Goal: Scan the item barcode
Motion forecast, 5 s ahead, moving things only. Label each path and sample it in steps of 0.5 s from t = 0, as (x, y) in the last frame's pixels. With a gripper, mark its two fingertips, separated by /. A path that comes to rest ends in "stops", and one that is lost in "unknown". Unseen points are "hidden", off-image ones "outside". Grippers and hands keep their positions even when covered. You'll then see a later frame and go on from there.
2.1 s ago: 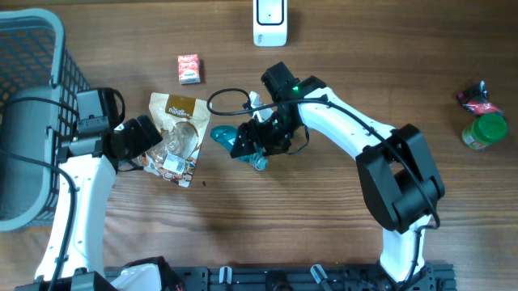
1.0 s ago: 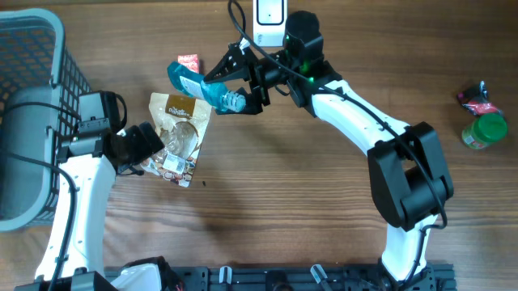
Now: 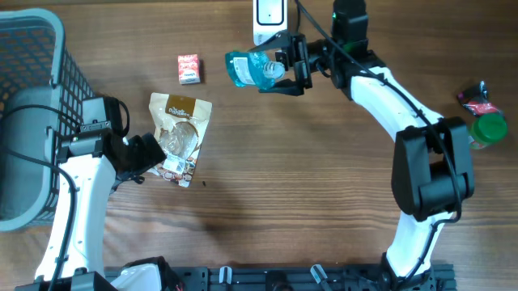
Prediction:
blue mouthwash bottle: (252, 70) (277, 53) (295, 39) (292, 38) (298, 39) (277, 43) (256, 47) (248, 46) (287, 28) (293, 20) (283, 16)
robot's left gripper: (121, 179)/(157, 157) (121, 180)/(157, 157) (121, 180)/(156, 157) (121, 180)/(156, 156) (122, 182)/(156, 156) (123, 188)/(156, 161) (126, 191)/(156, 161) (126, 189)/(156, 159) (126, 189)/(156, 158) (126, 183)/(155, 152) (125, 176)/(154, 145)
robot's right gripper: (253, 54)/(260, 88) (301, 26)/(300, 61) (293, 28)/(294, 63) (310, 23)/(307, 55) (277, 41)/(279, 74) (229, 76)/(240, 109) (227, 70)/(238, 103) (248, 57)/(247, 70) (276, 39)/(292, 48) (272, 29)/(299, 27) (270, 25)/(297, 25)

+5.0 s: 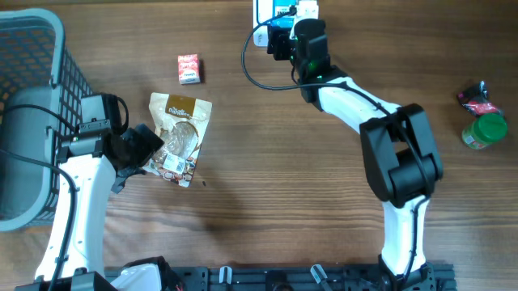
blue mouthwash bottle: (283, 16) (267, 13) (267, 13) (266, 14) (262, 10) (263, 10) (262, 3) (261, 1) hidden hidden (488, 91)
robot's right gripper: (270, 25)/(297, 25) (256, 23)/(282, 23) (257, 25)/(282, 25) (257, 23)/(282, 22) (249, 20)/(276, 16) (255, 23)/(281, 19) (256, 10)/(283, 4) outside outside (415, 14)/(447, 22) (495, 63)/outside

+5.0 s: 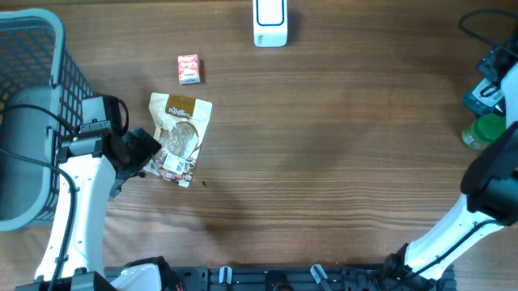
blue mouthwash bottle: (488, 91) hidden (499, 79) stops
small red tissue pack: (189, 69) (189, 69) (189, 69) hidden (189, 69) (188, 68) (188, 67) (187, 66) (188, 65) (203, 61) (246, 61)
robot's right gripper: (495, 63)/outside outside (239, 57)/(278, 57) (167, 71)/(201, 57) (180, 82)/(201, 73) (173, 88)/(200, 76) (192, 83)/(199, 80) (163, 64)/(197, 52) (177, 72)/(196, 67) (208, 62)/(211, 62) (251, 68)/(256, 67)

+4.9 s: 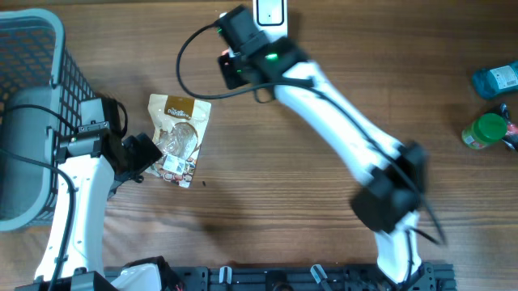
small red tissue pack: (229, 57) (313, 81) (302, 114) (298, 133) (295, 153) (290, 159) (285, 161) (280, 163) (279, 166) stops
robot's right gripper: (235, 66)/(239, 65) (320, 87)/(323, 87) (306, 114)/(310, 113) (293, 131)/(318, 126) (274, 149)/(305, 132) (278, 148)/(290, 142) (264, 152)/(284, 141) (266, 146)/(274, 143) (263, 144)/(293, 123) (264, 182)/(288, 155) (262, 182)/(287, 156)

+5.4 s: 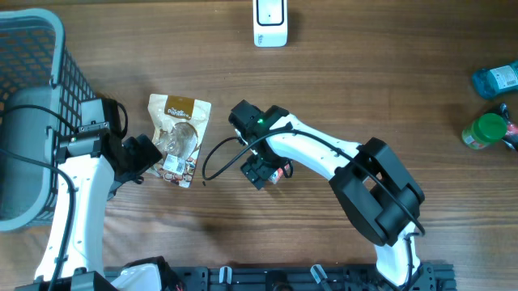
small red tissue pack: (277, 171) (281, 167) (279, 161) (272, 156) (274, 158) hidden hidden (220, 119) (270, 53) (265, 43) (262, 21)
robot's right gripper: (260, 180)/(287, 157) (269, 175)/(297, 154) (276, 172)/(298, 155) (255, 157)/(282, 133) (258, 168)/(284, 144) (261, 170)/(285, 149) (261, 161)/(274, 148) (220, 136)/(228, 121) (268, 74)/(260, 49) (263, 63)/(256, 38) (255, 36)/(259, 37)

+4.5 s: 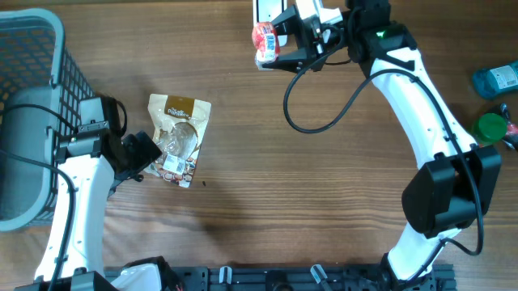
small red tissue pack: (265, 43) (262, 21) (257, 4) hidden hidden hidden (265, 8) (265, 10) (268, 11) hidden hidden
robot's left gripper: (117, 181)/(151, 155) (117, 181)/(151, 154) (117, 180)/(150, 153) (118, 182)/(150, 154) (118, 185)/(151, 157) (119, 190)/(151, 160) (121, 196)/(151, 165) (121, 202)/(152, 170) (122, 205)/(152, 173) (121, 200)/(151, 168) (121, 192)/(150, 160)
robot's right gripper: (263, 63)/(256, 38) (255, 36)/(259, 37) outside/(251, 5) outside outside outside/(249, 7) outside/(257, 14) outside/(253, 16) outside outside (504, 3)/outside

